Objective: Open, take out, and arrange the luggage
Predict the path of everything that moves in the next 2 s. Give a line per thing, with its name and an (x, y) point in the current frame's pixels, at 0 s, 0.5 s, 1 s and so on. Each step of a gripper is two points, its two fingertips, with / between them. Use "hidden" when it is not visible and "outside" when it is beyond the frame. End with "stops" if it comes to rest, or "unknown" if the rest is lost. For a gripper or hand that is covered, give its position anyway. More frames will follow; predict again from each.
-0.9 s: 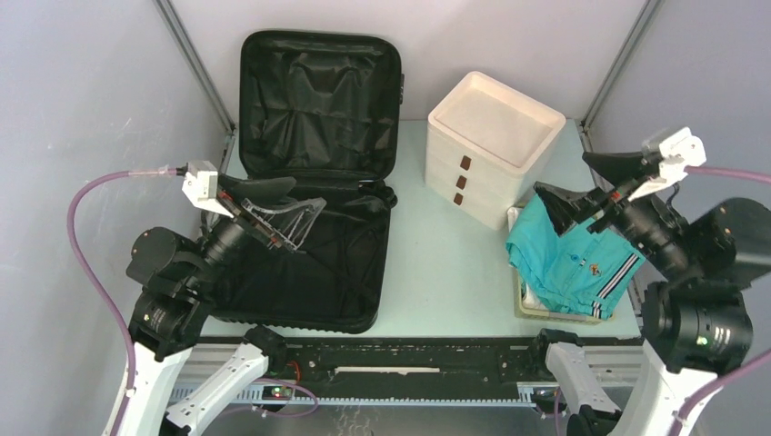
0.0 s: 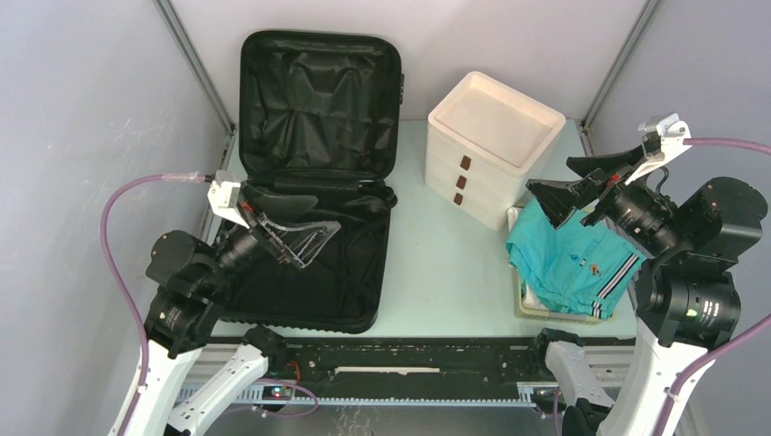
robot's right gripper: (531, 177)/(568, 158) (534, 174)/(570, 156) (537, 169)/(573, 153) stops

